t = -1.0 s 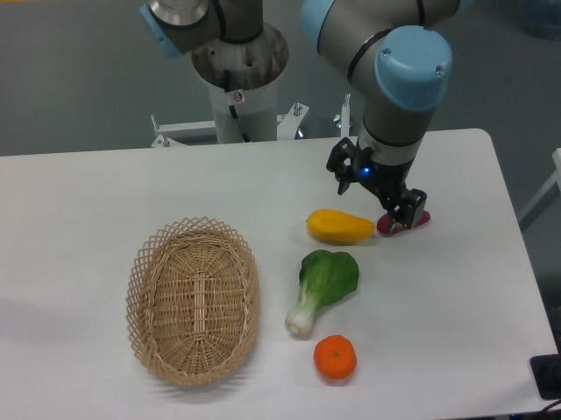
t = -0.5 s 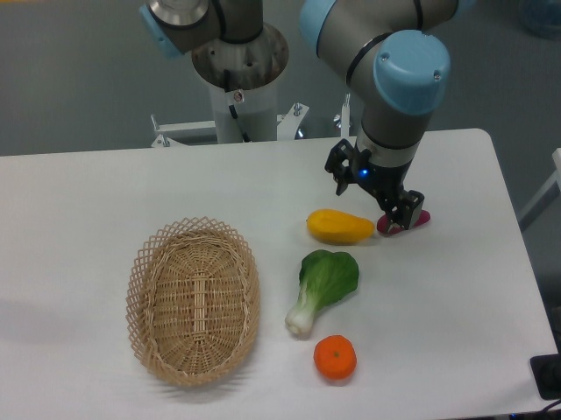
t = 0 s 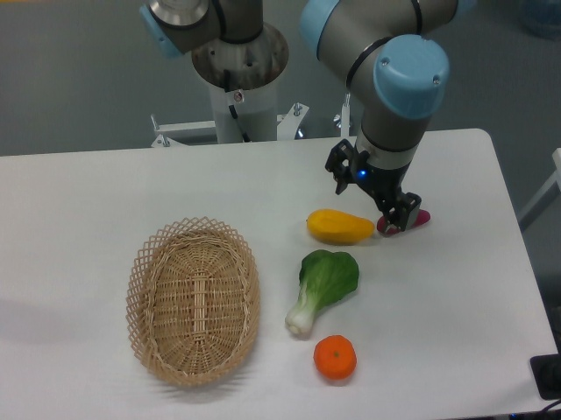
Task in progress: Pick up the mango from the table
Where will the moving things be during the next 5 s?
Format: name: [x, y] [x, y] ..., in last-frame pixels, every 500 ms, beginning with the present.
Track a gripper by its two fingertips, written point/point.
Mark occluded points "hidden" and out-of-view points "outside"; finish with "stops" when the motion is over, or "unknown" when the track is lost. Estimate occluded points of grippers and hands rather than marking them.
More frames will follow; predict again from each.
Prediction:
yellow mango: [339, 227] [339, 227] [339, 227] [339, 227] [339, 227] [339, 227] [338, 229] [349, 228] [362, 228] [361, 243] [360, 250]
gripper: [386, 227]/[343, 193] [373, 229]/[348, 186] [363, 239]/[342, 200] [355, 242]/[339, 203] [346, 242]/[332, 204] [339, 240]/[326, 202] [341, 240]/[331, 214] [351, 238]/[343, 217] [369, 235]/[355, 214] [373, 251]/[350, 233] [376, 255]/[351, 239]

